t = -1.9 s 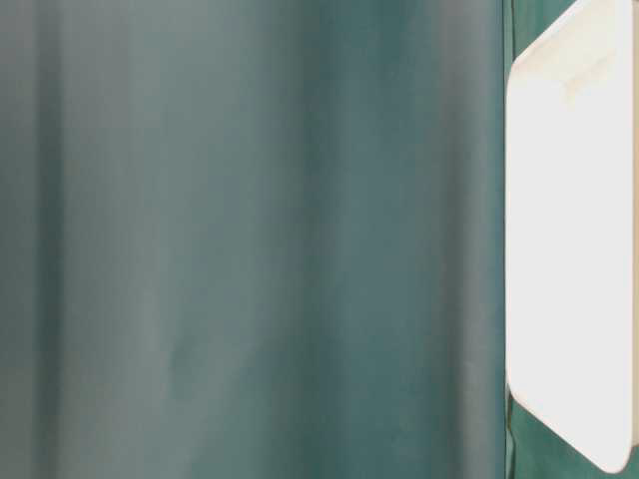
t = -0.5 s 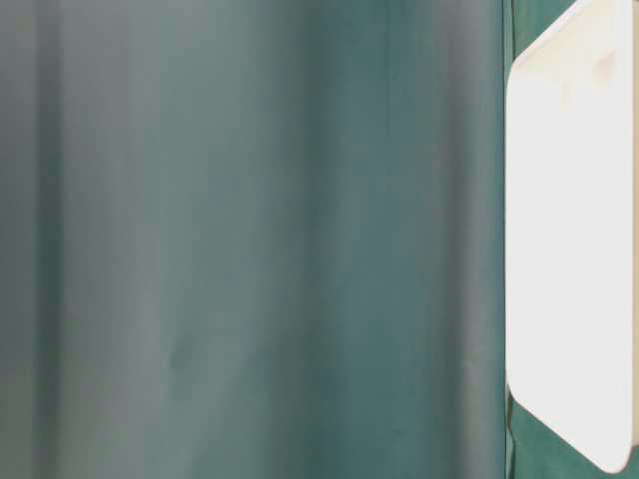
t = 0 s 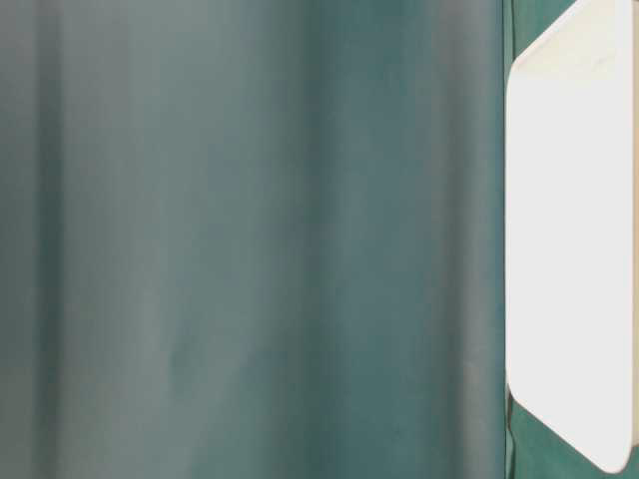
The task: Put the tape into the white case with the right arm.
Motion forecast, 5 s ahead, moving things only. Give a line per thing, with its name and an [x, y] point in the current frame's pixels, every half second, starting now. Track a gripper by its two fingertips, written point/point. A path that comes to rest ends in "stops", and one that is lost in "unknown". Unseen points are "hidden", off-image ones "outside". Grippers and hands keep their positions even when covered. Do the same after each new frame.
robot's right gripper: outside outside outside outside outside/[517, 42] outside outside outside outside outside outside

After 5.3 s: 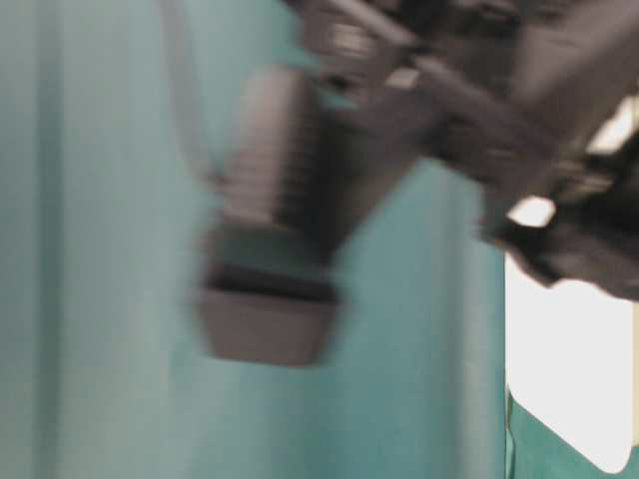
teal tape roll: hidden hidden [609, 220] [537, 206] [540, 209] [585, 217] [613, 222] stops
robot's right gripper: outside outside [581, 233]/[573, 234] [512, 212]/[507, 211] [512, 214]/[507, 213] [541, 226]/[501, 216] [524, 120]/[488, 122] outside outside outside outside

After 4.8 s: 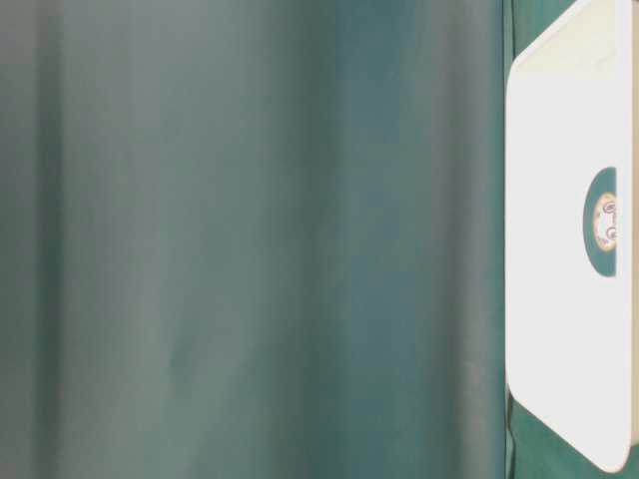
yellow tape roll: hidden hidden hidden hidden hidden hidden hidden hidden [637, 12] [613, 31] [572, 64]
robot's right gripper: outside outside outside outside outside outside outside outside outside outside [564, 70]/[557, 74]

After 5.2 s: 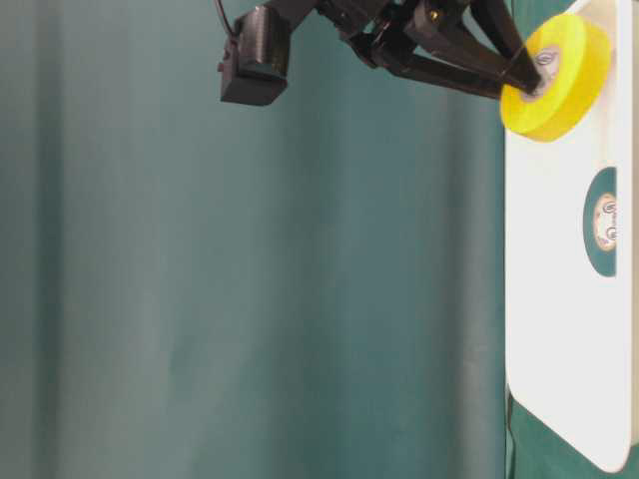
yellow tape roll: [555, 78] [557, 82] [581, 91] [608, 99] stops
robot's right gripper: [532, 81]/[526, 83] [538, 85]/[532, 87] [551, 85]/[518, 91] [560, 27]/[524, 39] outside outside outside outside outside outside outside

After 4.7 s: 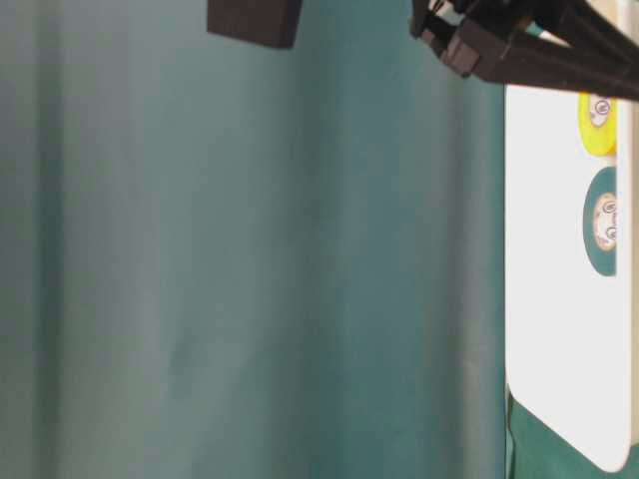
red tape roll: hidden hidden hidden hidden hidden hidden hidden hidden [606, 362] [528, 336] [554, 339]
robot's right gripper: outside outside outside outside outside outside outside outside [579, 355]/[569, 354] [504, 336]/[497, 333] [525, 333]/[518, 332]

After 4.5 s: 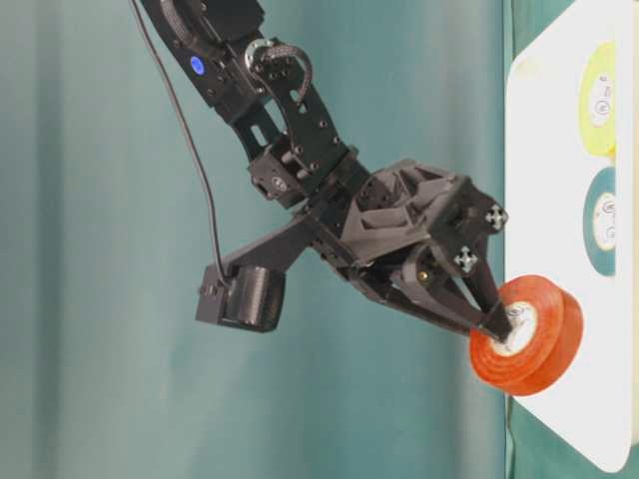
red tape roll: [526, 335] [555, 339] [583, 343] [611, 346] stops
robot's right gripper: [504, 335]/[497, 333] [525, 333]/[518, 332] [565, 336]/[513, 325] [569, 251]/[519, 252] [565, 39]/[516, 65] outside outside outside outside outside outside/[601, 148]

